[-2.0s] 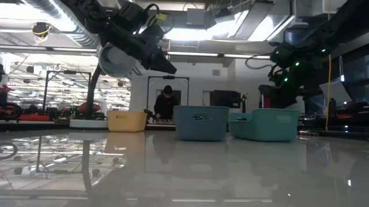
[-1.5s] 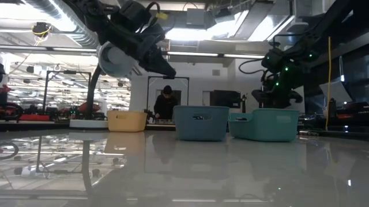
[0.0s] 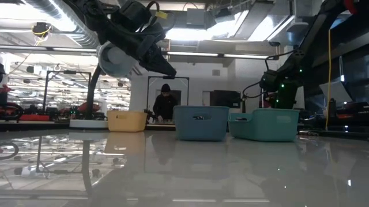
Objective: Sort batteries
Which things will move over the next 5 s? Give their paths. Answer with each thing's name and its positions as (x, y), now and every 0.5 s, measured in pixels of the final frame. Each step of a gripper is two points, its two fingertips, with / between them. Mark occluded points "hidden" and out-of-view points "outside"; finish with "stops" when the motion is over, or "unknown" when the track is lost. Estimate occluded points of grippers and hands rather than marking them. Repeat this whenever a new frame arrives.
robot's right gripper: (272, 136)/(288, 136) (274, 136)/(286, 137) (268, 127)/(279, 126) (256, 107)/(265, 107) (231, 87)/(233, 90) (204, 86)/(204, 91) (201, 90)/(200, 95) (203, 88)/(204, 92) (263, 101)/(262, 95) (302, 108)/(297, 104) (368, 119)/(349, 117)

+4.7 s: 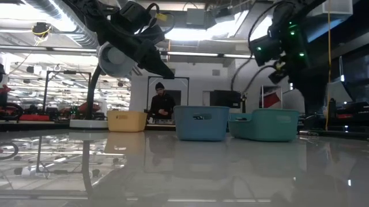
robot's right gripper: (326, 107)/(317, 106) (364, 122)/(346, 120) (367, 123)/(348, 123) outside outside outside outside (367, 128)/(367, 128) (335, 89)/(335, 89) (349, 91)/(349, 91) (363, 111)/(361, 115)

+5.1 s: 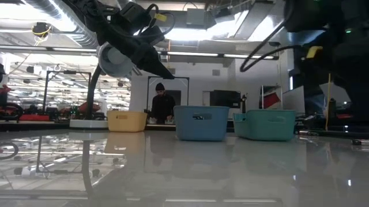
dark cylindrical battery: (361, 142) (361, 142) (361, 142) (339, 108) (307, 71) (243, 31) (217, 24) (213, 23) (214, 24) (214, 25) (194, 48)
robot's left gripper: (172, 78)/(172, 78) (174, 77)/(173, 77) (176, 75)/(175, 74) (177, 73)/(176, 73) (181, 65)/(180, 64) (202, 27)/(199, 24) (210, 24)/(205, 19) (217, 22)/(212, 14) (219, 19)/(215, 15) (218, 21)/(218, 21) (212, 35)/(212, 34)
robot's right gripper: outside outside outside outside (312, 70)/(312, 71) (243, 31)/(243, 32) (215, 27)/(215, 28) (212, 27)/(212, 28) (211, 27)/(211, 28) (211, 27)/(210, 28) (215, 42)/(219, 44)

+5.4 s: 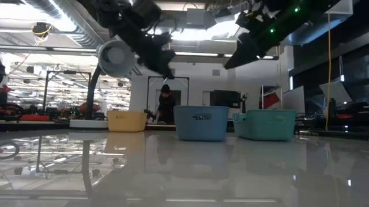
yellow plastic bin: (127, 121) (127, 121) (127, 121) (127, 121) (130, 121) (138, 122) (147, 122) stops
dark cylindrical battery: (167, 78) (141, 98) hidden hidden hidden hidden hidden hidden hidden hidden hidden
robot's left gripper: (172, 78)/(172, 78) (145, 99)/(146, 99) (138, 111)/(141, 112) (130, 114)/(135, 117) (137, 118)/(141, 120) (145, 118)/(149, 119) (161, 110)/(167, 109) (145, 116)/(150, 117) (145, 114)/(148, 115) (149, 76)/(151, 76) (162, 81)/(164, 81)
robot's right gripper: (226, 67)/(232, 67) (226, 73)/(231, 74) (226, 73)/(231, 74) (226, 73)/(231, 74) (225, 72)/(230, 74) (225, 72)/(229, 74) (225, 71)/(228, 73) (224, 71)/(230, 74) (223, 70)/(230, 73) (224, 71)/(231, 75) (212, 89)/(219, 94)

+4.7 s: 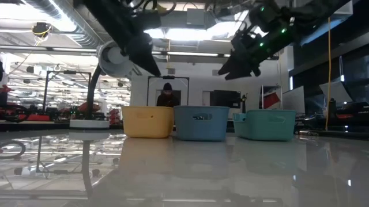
robot's left gripper: (157, 74)/(159, 75) (162, 74)/(163, 74) (158, 74)/(159, 74) (158, 74)/(159, 74) (158, 75)/(159, 74) (157, 76)/(158, 76) (154, 81)/(156, 81) stops
robot's right gripper: (219, 73)/(226, 78) (208, 102)/(216, 106) (208, 120)/(217, 121) (215, 127)/(221, 128) (216, 133)/(221, 133) (222, 132)/(222, 132) (211, 105)/(211, 105) (209, 114)/(218, 116) (203, 125)/(215, 126) (205, 131)/(216, 132) (216, 135)/(219, 135)

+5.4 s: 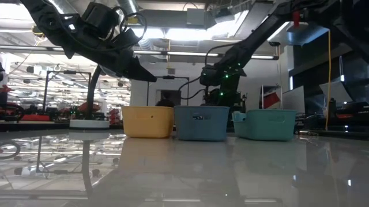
robot's left gripper: (155, 81)/(156, 81) (155, 82)/(155, 82) (154, 82)/(155, 82) (154, 82)/(155, 82) (155, 82)/(156, 82) (154, 82)/(155, 82) (154, 83)/(155, 83) (154, 81)/(156, 81) (155, 81)/(156, 80) (157, 80)/(159, 79) (190, 83)/(191, 82)
robot's right gripper: (223, 136)/(224, 136) (218, 113)/(218, 113) (206, 115)/(210, 116) (203, 127)/(215, 127) (206, 134)/(211, 134) (207, 128)/(209, 128) (181, 99)/(182, 99) (158, 100)/(159, 102) (156, 101)/(163, 106) (194, 82)/(198, 84) (229, 81)/(232, 85)

